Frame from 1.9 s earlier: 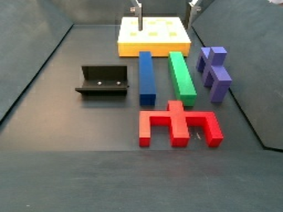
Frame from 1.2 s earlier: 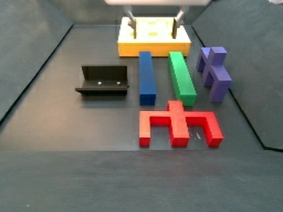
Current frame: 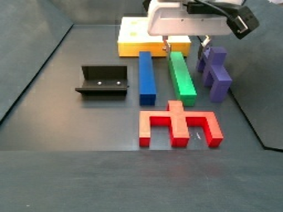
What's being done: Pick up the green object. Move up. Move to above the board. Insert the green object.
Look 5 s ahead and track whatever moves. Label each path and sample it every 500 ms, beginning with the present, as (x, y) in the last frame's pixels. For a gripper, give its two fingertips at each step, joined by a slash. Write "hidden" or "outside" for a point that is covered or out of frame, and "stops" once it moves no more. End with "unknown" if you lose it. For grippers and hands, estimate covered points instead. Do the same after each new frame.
gripper: (168, 58)/(197, 58) (169, 65)/(198, 64) (170, 66)/(199, 65) (169, 65)/(198, 64) (170, 64)/(199, 62) (167, 62)/(196, 61) (162, 63)/(191, 62) (163, 69)/(192, 68) (164, 71)/(192, 69) (172, 72)/(184, 71) (171, 71)/(183, 71)

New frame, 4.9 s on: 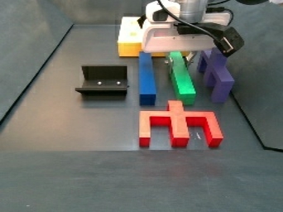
green rectangular bar: (181, 77) (179, 75) (183, 76) (190, 45) (196, 20) hidden hidden hidden hidden (156, 0) (162, 10)
gripper: (171, 71)/(183, 71) (169, 69)/(182, 68) (172, 69)/(184, 69) (175, 55)/(188, 54) (183, 0)/outside outside outside outside outside outside (156, 7)/(167, 7)

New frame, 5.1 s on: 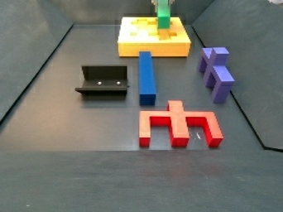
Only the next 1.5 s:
green rectangular bar: (163, 12) (164, 20) (164, 23) (164, 25)
gripper: (157, 10)/(167, 9) (157, 18)/(167, 17) (159, 21)/(169, 20) (157, 22)/(166, 21)

